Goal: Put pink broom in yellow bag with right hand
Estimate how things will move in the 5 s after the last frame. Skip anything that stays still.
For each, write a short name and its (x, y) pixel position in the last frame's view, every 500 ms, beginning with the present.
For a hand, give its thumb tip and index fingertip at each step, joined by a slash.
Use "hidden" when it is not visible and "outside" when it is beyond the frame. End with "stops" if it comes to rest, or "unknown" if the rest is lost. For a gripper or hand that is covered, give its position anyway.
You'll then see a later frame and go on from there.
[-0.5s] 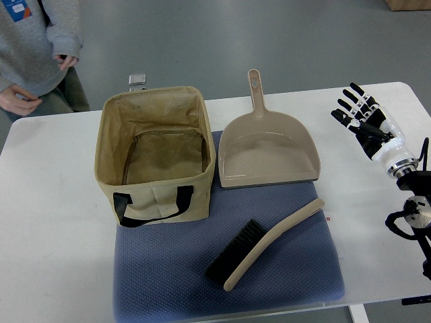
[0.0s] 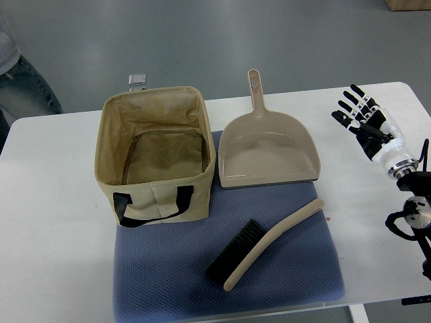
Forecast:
pink hand broom with black bristles: (257, 247) (257, 247) (257, 247) (257, 247) (257, 247) (257, 247) (257, 247) (257, 247) (257, 247) (257, 247) (262, 238)
black and white robot hand: (333, 114)/(352, 85) (333, 112)/(352, 83) (334, 111)/(352, 81) (328, 113)/(344, 77) (310, 132)/(309, 78) (301, 172)/(276, 116) (302, 207)/(264, 162) (307, 233)/(263, 199) (303, 236)/(268, 216) (295, 234)/(272, 223) (292, 219)/(278, 213)

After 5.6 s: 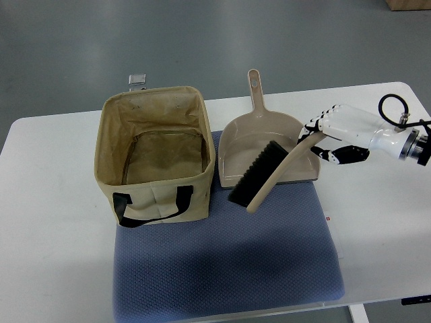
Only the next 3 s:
pink hand broom with black bristles: (275, 168) (254, 71) (162, 114) (169, 129) (175, 140) stops
black and white robot hand: (311, 149)/(298, 142) (298, 53)/(285, 44) (204, 85)/(189, 77) (234, 79)/(223, 41) (270, 71)/(268, 14) (318, 67)/(336, 31) (320, 92)/(337, 64)

